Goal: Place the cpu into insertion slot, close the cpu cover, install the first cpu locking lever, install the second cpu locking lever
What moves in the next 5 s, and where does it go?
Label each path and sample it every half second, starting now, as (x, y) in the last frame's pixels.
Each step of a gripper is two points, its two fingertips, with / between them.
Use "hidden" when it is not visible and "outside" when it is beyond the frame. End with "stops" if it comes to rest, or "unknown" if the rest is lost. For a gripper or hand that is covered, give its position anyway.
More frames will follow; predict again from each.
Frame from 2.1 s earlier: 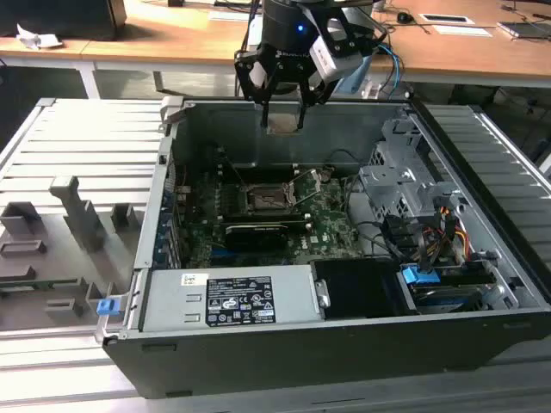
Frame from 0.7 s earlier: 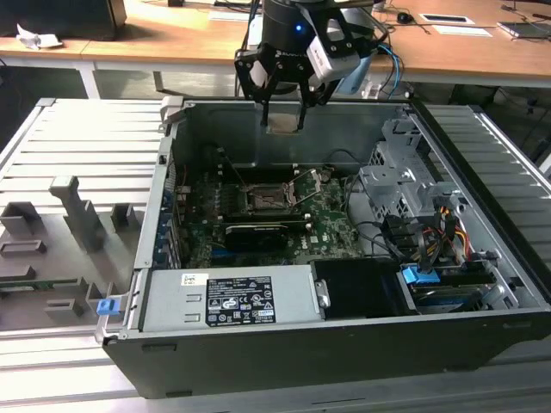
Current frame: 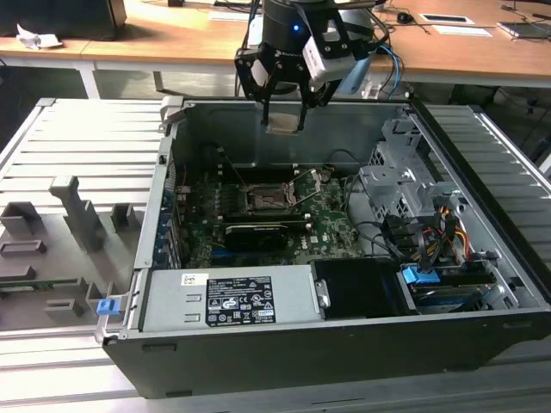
silver CPU chip: (282, 124) (283, 124) (283, 125) (284, 126) (284, 127) (284, 127) (284, 128) (284, 131) (285, 133) stops
gripper: (298, 128)/(268, 125) (298, 128)/(268, 124) (299, 129)/(269, 124) (299, 131)/(269, 125) (299, 132)/(270, 126) (300, 133)/(271, 126) (300, 135)/(272, 127) (300, 138)/(273, 129) (301, 140)/(275, 130) (301, 144)/(278, 131) (301, 145)/(279, 132)

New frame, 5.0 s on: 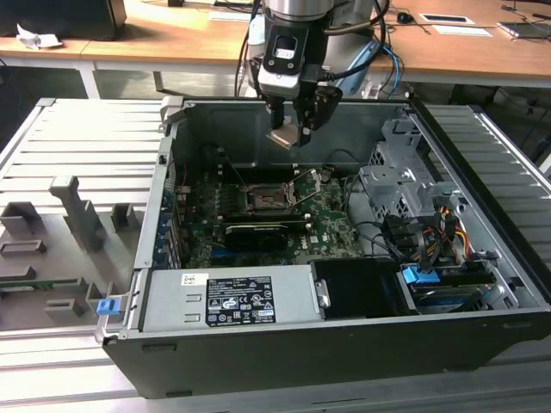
gripper: (301, 145)/(279, 132) (301, 147)/(280, 132) (300, 148)/(281, 132) (300, 148)/(281, 133) (300, 149)/(282, 133) (300, 149)/(283, 133) (300, 149)/(283, 133) (299, 151)/(285, 134) (298, 154)/(287, 136) stops

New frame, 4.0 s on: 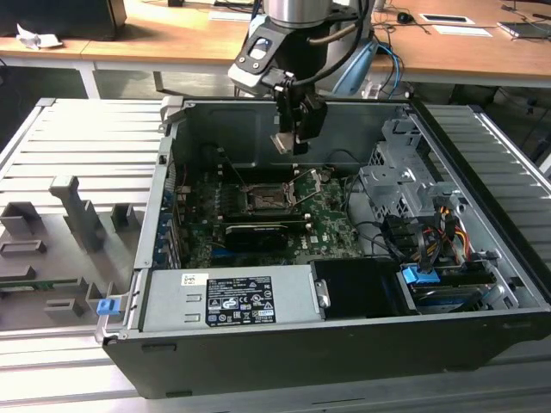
silver CPU chip: (289, 142) (290, 144) (290, 145) (290, 147) (291, 149) (291, 151) (290, 155) (288, 160) (287, 163) stops
gripper: (298, 154)/(287, 136) (297, 155)/(287, 137) (297, 157)/(288, 139) (295, 160)/(291, 142) (294, 162)/(291, 143) (293, 164)/(291, 145) (291, 168)/(292, 149) (291, 175)/(289, 156) (292, 176)/(287, 157) stops

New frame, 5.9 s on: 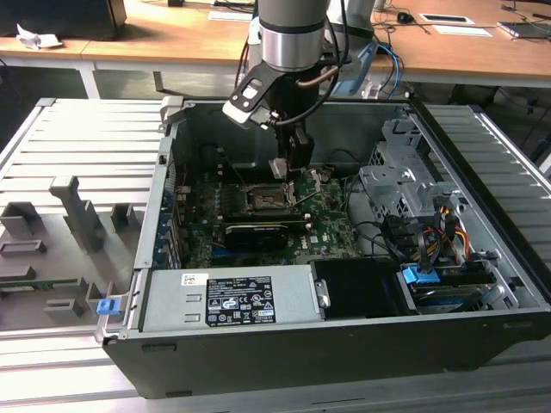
silver CPU chip: (285, 168) (285, 169) (284, 169) (282, 170) (282, 178) (282, 180) stops
gripper: (292, 180)/(285, 162) (292, 181)/(284, 163) (291, 182)/(284, 164) (289, 183)/(282, 165) (287, 191)/(283, 172) (284, 193)/(282, 175) stops

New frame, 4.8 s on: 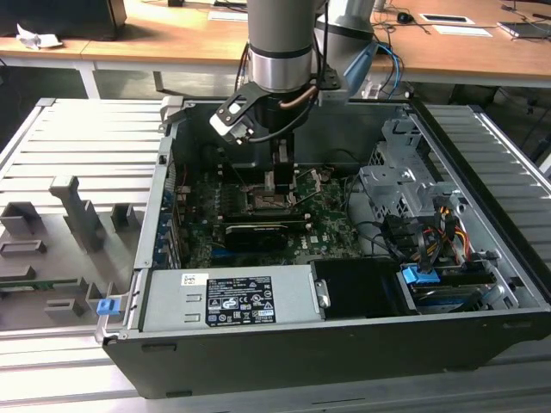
silver CPU chip: (280, 182) (278, 183) (276, 184) (274, 184) (273, 184) (272, 183) (271, 183) (270, 184) stops
gripper: (282, 194)/(281, 175) (278, 194)/(278, 176) (278, 196)/(275, 178) (277, 197)/(275, 178) (276, 197)/(274, 178) (275, 196)/(272, 178) stops

